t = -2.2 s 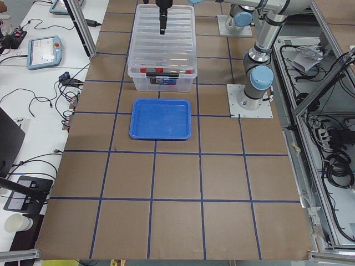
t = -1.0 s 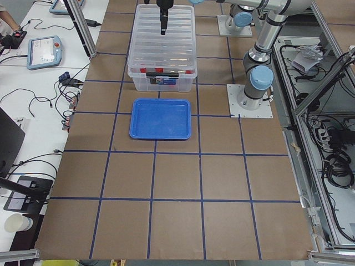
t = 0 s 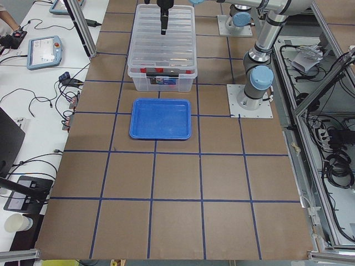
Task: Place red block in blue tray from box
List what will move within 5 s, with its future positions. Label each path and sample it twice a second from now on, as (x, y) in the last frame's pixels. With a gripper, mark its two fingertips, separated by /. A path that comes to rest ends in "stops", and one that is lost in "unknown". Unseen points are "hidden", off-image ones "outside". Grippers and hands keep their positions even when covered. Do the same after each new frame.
clear plastic box lid: (164, 35) (164, 35) (164, 35) (164, 35) (164, 35) (164, 34) (164, 31) (164, 28) (164, 25) (165, 21) (165, 19)
robot's right gripper: (170, 2)/outside (167, 6)/outside (164, 8)/(166, 1) (164, 7)/(166, 0) (164, 7)/(166, 0) (164, 7)/(166, 0) (164, 7)/outside (165, 3)/outside outside outside outside

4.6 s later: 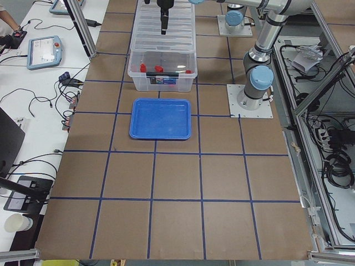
robot's left gripper: (163, 36)/(163, 24) (163, 36)/(163, 25) (163, 36)/(162, 25) (158, 49)/(158, 39) (164, 67)/(164, 56) (165, 73)/(165, 62) (166, 77)/(166, 66) (166, 79)/(167, 68) (167, 80)/(167, 70) (169, 82)/(169, 72) (169, 82)/(169, 76)

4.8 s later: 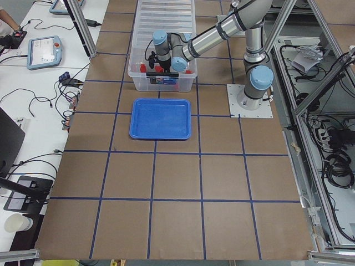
red block: hidden hidden (160, 71) (156, 66) (155, 75) (157, 104) (158, 119) stops
robot's left gripper: (169, 83)/(169, 74) (168, 81)/(168, 76) (163, 74)/(163, 70) (161, 59)/(161, 55) (156, 83)/(156, 78) (158, 119)/(158, 113) (162, 123)/(162, 117) (156, 106)/(156, 92) (156, 45)/(157, 33) (164, 41)/(165, 29) (160, 46)/(161, 35)

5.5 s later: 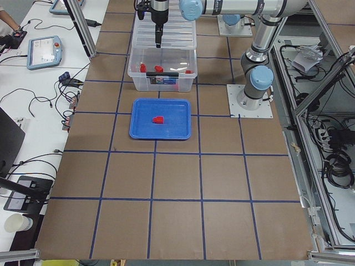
clear plastic box lid: (165, 19) (165, 23) (164, 27) (164, 31) (164, 33) stops
robot's right gripper: outside outside outside (168, 5)/outside (168, 7)/(169, 0) (168, 8)/(169, 2) (167, 8)/(168, 2) outside outside outside outside

